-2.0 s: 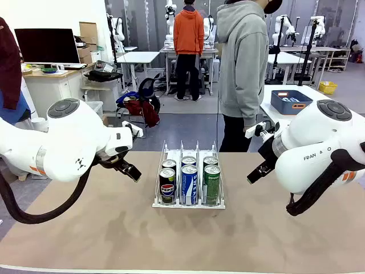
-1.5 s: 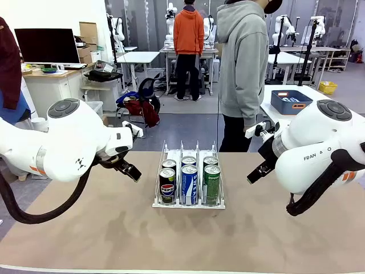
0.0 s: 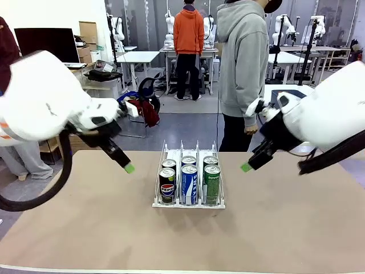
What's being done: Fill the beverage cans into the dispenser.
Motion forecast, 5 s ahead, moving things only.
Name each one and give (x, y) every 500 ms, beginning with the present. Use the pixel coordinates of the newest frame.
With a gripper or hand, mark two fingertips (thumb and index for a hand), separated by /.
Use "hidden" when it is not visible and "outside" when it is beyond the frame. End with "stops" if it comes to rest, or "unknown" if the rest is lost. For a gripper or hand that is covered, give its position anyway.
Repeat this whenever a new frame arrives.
robot's left gripper: (132, 174)/(120, 161) (109, 142)/(99, 131) (105, 136)/(94, 126) (108, 124)/(98, 116) (100, 85)/(93, 80) (82, 69)/(74, 63) (83, 67)/(75, 61) (76, 51)/(71, 47) (73, 47)/(70, 43) (70, 44)/(67, 39) (70, 45)/(68, 40)
robot's right gripper: (256, 153)/(244, 169) (281, 134)/(272, 149) (292, 129)/(282, 143) (290, 120)/(281, 135) (291, 92)/(283, 103) (306, 76)/(297, 86) (306, 78)/(296, 89) (315, 56)/(305, 65) (326, 29)/(317, 36) (329, 26)/(319, 33) (329, 26)/(319, 34)

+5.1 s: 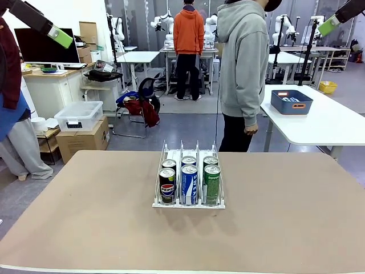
blue plastic basket: (291, 102) (291, 102) (291, 102) (290, 95) (283, 85) (274, 89) (249, 98) (213, 104) (182, 108) (174, 111) (180, 110)
black Pepsi can: hidden hidden hidden hidden hidden (267, 87) (239, 96) (204, 101) (176, 104) (169, 107) (174, 106)
hand on the left: (256, 132)/(253, 134) (275, 109)/(272, 115) (293, 99)/(289, 106) (302, 97)/(297, 102) (288, 86)/(283, 91) (262, 90)/(257, 94) (227, 94)/(223, 100) (184, 96)/(181, 104) (151, 100)/(147, 107) (144, 105)/(140, 112) (149, 103)/(145, 110)
hand on the right: outside outside outside outside (278, 75)/(282, 74) (284, 82)/(288, 79) (267, 91)/(274, 89) (238, 96)/(246, 97) (213, 96)/(220, 102) (205, 99)/(212, 105) (210, 99)/(217, 106)

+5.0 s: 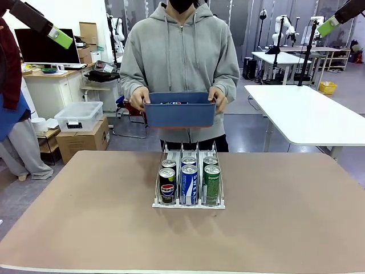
blue plastic basket: (180, 110) (193, 108) (199, 109) (198, 107) (199, 106) (194, 105) (192, 105) (194, 106) stops
black Pepsi can: (174, 106) hidden (192, 104) (193, 94) (163, 66) (126, 70) (117, 83) (120, 84) (121, 84) stops
hand on the left: (149, 103)/(145, 110) (165, 94)/(162, 101) (182, 93)/(182, 98) (191, 91)/(195, 96) (164, 72)/(168, 77) (134, 72)/(127, 83) (128, 77)/(113, 94) (131, 77)/(116, 94) (132, 77)/(117, 94) stops
hand on the right: (210, 99)/(217, 106) (220, 95)/(230, 109) (225, 94)/(235, 106) (225, 92)/(234, 105) (225, 92)/(235, 105) (220, 91)/(230, 103) (218, 91)/(228, 104) (221, 93)/(231, 106) stops
robot's left gripper: (70, 45)/(67, 40) (70, 45)/(67, 40) (70, 45)/(67, 40) (70, 45)/(67, 40) (70, 45)/(67, 40) (70, 45)/(67, 40) (70, 45)/(67, 40) (70, 45)/(67, 40) (70, 45)/(67, 40) (90, 57)/(82, 48) (101, 75)/(91, 63)

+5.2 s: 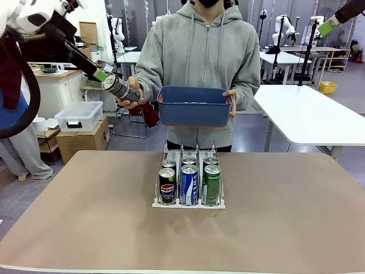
blue plastic basket: (194, 107) (194, 107) (195, 107) (196, 107) (196, 107) (196, 107) (196, 107) (196, 105) (196, 103) (196, 101) (192, 100)
hand on the left: (131, 79)/(117, 98) (130, 78)/(116, 98) (129, 78)/(114, 97) (128, 77)/(113, 97) (127, 77)/(112, 96) (126, 77)/(111, 96) (126, 77)/(111, 96) (126, 76)/(111, 96) (125, 75)/(111, 96) (125, 75)/(111, 96) (127, 72)/(106, 97)
robot's left gripper: (104, 79)/(93, 67) (105, 80)/(94, 69) (112, 87)/(99, 76) (118, 90)/(103, 80) (120, 89)/(105, 80) (120, 91)/(106, 82) (120, 90)/(109, 84) stops

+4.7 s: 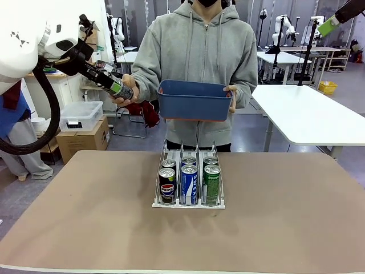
blue plastic basket: (195, 100) (190, 99) (188, 99) (192, 97) (198, 98) (200, 98) (201, 98) stops
black Pepsi can: (116, 86) (116, 87) (116, 88) (116, 91) (117, 110) (124, 131) (129, 141) (134, 152) (144, 170) (153, 177) (158, 180)
hand on the left: (125, 75)/(111, 96) (128, 70)/(103, 97) (144, 87)/(144, 110) (155, 84)/(159, 107) (166, 82)/(165, 106) (169, 85)/(168, 107) (171, 85)/(170, 107) (172, 85)/(171, 107) stops
hand on the right: (224, 89)/(233, 104) (218, 87)/(228, 101) (215, 86)/(225, 100) (223, 83)/(229, 99) (231, 84)/(235, 99) (233, 85)/(237, 99) stops
robot's left gripper: (117, 89)/(108, 83) (117, 89)/(108, 83) (117, 90)/(108, 84) (117, 90)/(108, 84) (120, 114)/(109, 108) (131, 132)/(120, 126) (128, 131)/(118, 125) (137, 142)/(125, 137) (149, 172)/(138, 165) (159, 180)/(149, 171) (161, 179)/(152, 170)

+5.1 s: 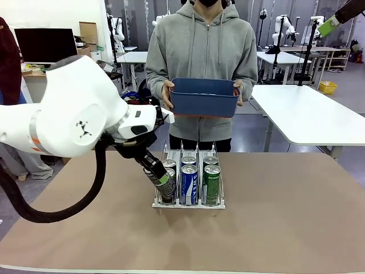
black Pepsi can: (159, 180) (159, 184) (161, 185) (162, 181) (163, 178) (163, 179) (163, 184) (164, 186) (165, 186) stops
black Pepsi can: (167, 186) (167, 186) (168, 184) (168, 180) (167, 176) (166, 174) (166, 174) stops
black Pepsi can: (169, 176) (169, 176) (169, 175) (169, 171) (170, 168) (170, 166) (170, 166) stops
robot's left gripper: (163, 180)/(153, 171) (163, 186)/(153, 176) (164, 186)/(154, 177) (166, 184)/(156, 175) (168, 179)/(157, 172) (168, 182)/(157, 174) (168, 187)/(157, 179) (168, 188)/(157, 180) (171, 189)/(154, 177) (168, 181)/(149, 169) (167, 182)/(149, 170)

